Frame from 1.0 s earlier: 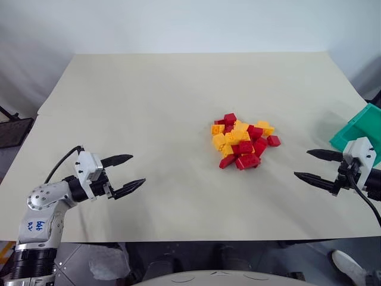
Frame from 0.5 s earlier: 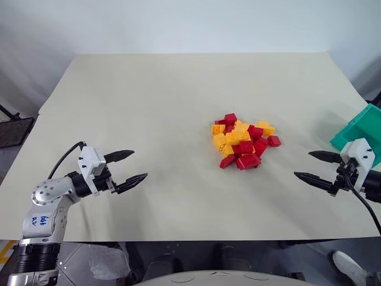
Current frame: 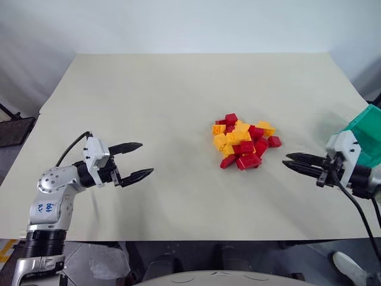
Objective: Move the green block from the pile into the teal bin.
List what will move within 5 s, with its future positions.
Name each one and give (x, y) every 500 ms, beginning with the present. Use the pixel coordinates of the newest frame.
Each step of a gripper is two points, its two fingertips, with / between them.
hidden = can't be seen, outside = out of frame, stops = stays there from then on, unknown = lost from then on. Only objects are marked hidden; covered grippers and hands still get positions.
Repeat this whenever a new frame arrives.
green block: hidden hidden hidden (237, 139) (242, 140) (240, 140) (236, 139) (237, 138) (230, 138) (230, 136) (268, 110)
pile of red and yellow blocks: (243, 141) (243, 141) (243, 141) (247, 143) (252, 144) (251, 143) (246, 142) (247, 141) (242, 140) (242, 140) (246, 142)
left gripper: (143, 144)/(154, 169) (164, 135)/(171, 161) (171, 134)/(177, 160) (169, 137)/(177, 164) (168, 141)/(175, 167) (164, 139)/(172, 164) (162, 135)/(170, 160) (167, 135)/(174, 161) (167, 137)/(175, 164) (167, 137)/(176, 164) (177, 131)/(185, 158)
right gripper: (286, 155)/(282, 161) (211, 155)/(211, 157) (233, 135)/(233, 138) (256, 132)/(256, 136) (278, 136)/(271, 145) (324, 144)/(309, 165) (313, 130)/(299, 155) (251, 124)/(247, 148) (234, 130)/(233, 152) (231, 129)/(228, 144) (270, 106)/(265, 118)

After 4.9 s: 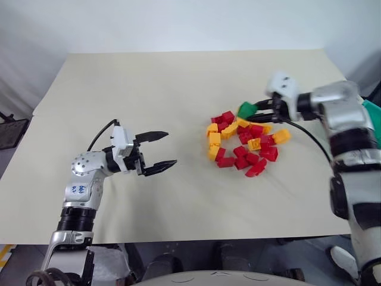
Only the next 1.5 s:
green block: (247, 111) (352, 106) hidden (352, 135)
left gripper: (169, 133)/(177, 161) (210, 120)/(218, 148) (240, 111)/(251, 140) (226, 113)/(236, 140)
right gripper: (249, 107)/(246, 119) (355, 105)/(344, 115) outside (366, 113)/(363, 117)

